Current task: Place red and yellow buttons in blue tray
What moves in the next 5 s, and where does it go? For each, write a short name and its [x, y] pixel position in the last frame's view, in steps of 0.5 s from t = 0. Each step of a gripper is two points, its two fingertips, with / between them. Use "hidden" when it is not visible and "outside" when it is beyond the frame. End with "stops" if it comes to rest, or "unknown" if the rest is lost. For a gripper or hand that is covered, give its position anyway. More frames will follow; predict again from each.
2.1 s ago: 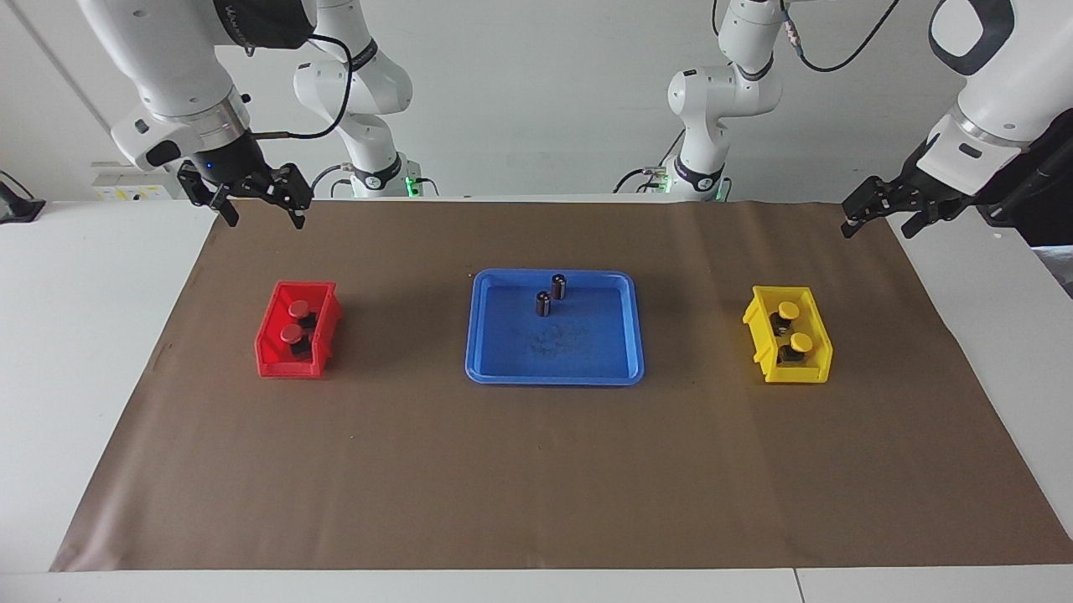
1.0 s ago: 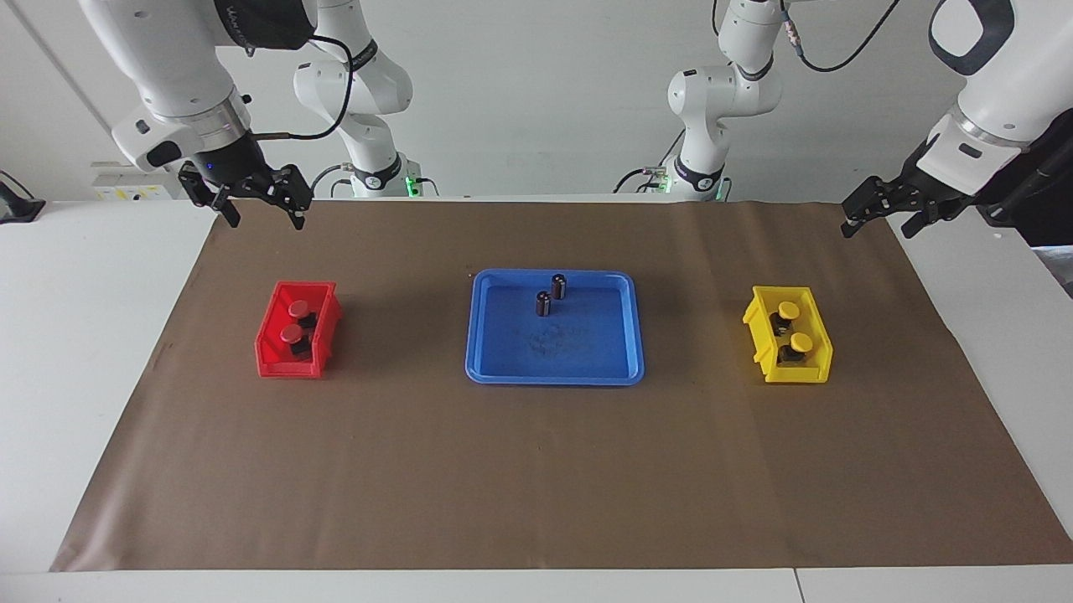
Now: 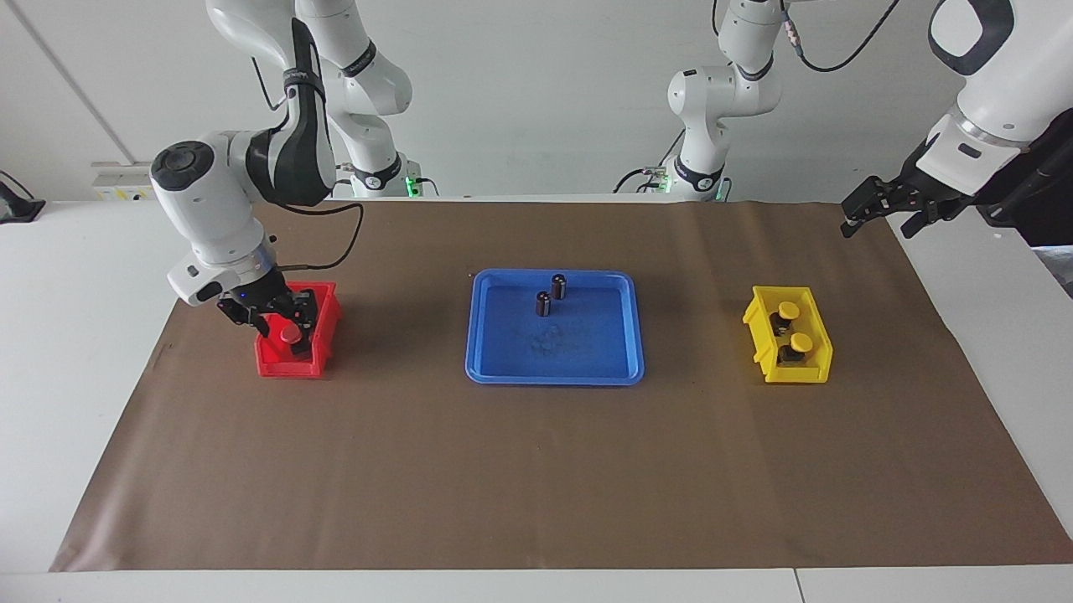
red push button: [295, 340] [295, 340] [295, 340] [295, 340] [291, 335] [343, 323] [432, 324] [538, 337] [547, 340] stops
robot's left gripper: [850, 233]/[906, 233] [855, 239]/[912, 238] [855, 243]/[912, 242] [857, 245]/[914, 244] [857, 245]/[914, 244] [862, 263]/[919, 261] [825, 322]/[867, 320] [806, 344]/[837, 343] [791, 345]/[821, 344] [792, 345]/[812, 344] [821, 328]/[844, 327]
robot's right gripper: [268, 334]/[306, 334] [269, 342]/[304, 341] [271, 341]/[305, 340] [276, 339]/[308, 338] [279, 338]/[301, 336] [275, 309]/[300, 305] [506, 307]/[528, 308] [535, 333]/[556, 335] [535, 336]/[558, 339] [474, 322]/[526, 328] [291, 290]/[340, 288]

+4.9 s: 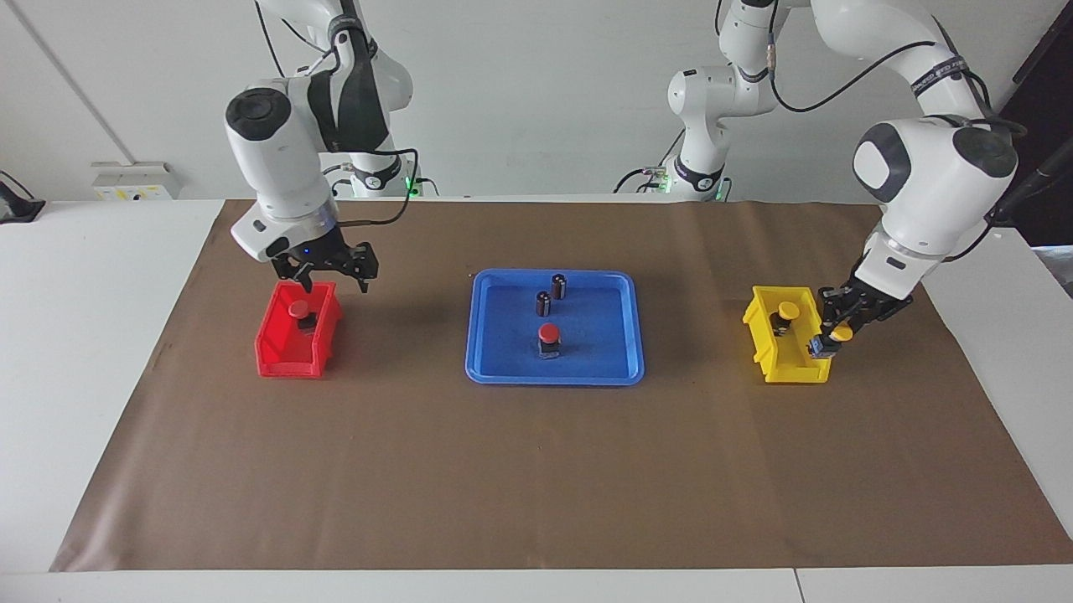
red push button: [302, 315] [302, 315] [302, 315] [302, 315] [302, 315] [302, 315] [300, 313] [278, 298] [420, 307] [490, 324] [491, 338]
yellow push button: [830, 342] [674, 339] [604, 332] [595, 336] stops
robot's left gripper: [827, 334]/[849, 333] [664, 333]/[685, 330] [598, 327]/[618, 324] [583, 333]/[609, 330] [601, 320]/[648, 316] [778, 331]/[829, 335] [783, 326]/[827, 330] [784, 317]/[817, 320] [781, 313]/[813, 315] [780, 315]/[809, 317] [795, 317]/[815, 319]
robot's right gripper: [311, 290]/[362, 290] [281, 294]/[322, 292] [277, 303]/[313, 301] [274, 316]/[308, 314] [277, 319]/[309, 317] [287, 319]/[311, 318] [290, 319]/[310, 317] [261, 299]/[285, 296] [409, 306]/[433, 306] [482, 332]/[503, 334] [481, 341]/[501, 342]

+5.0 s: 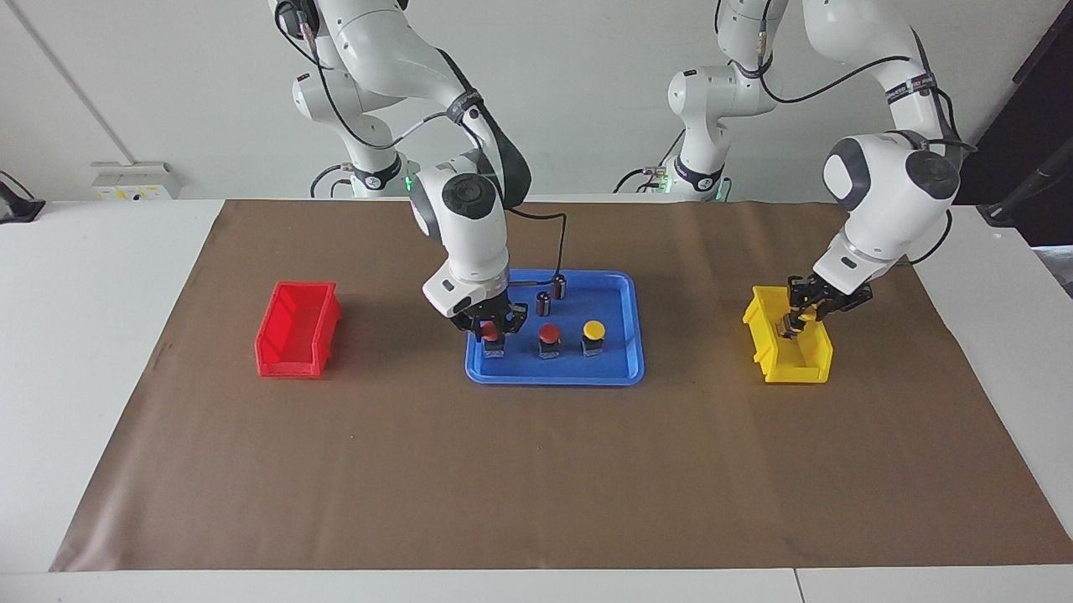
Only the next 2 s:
yellow push button: [796, 322] [685, 325] [631, 322] [623, 327] [622, 330]
robot's left gripper: [797, 316]/[817, 318] [687, 321]/[708, 320] [624, 320]/[643, 318] [615, 324]/[634, 322] [614, 325]/[647, 322]
robot's right gripper: [481, 341]/[501, 342] [463, 338]/[504, 341] [315, 283]/[374, 287] [206, 233]/[270, 233] [210, 234]/[274, 232]

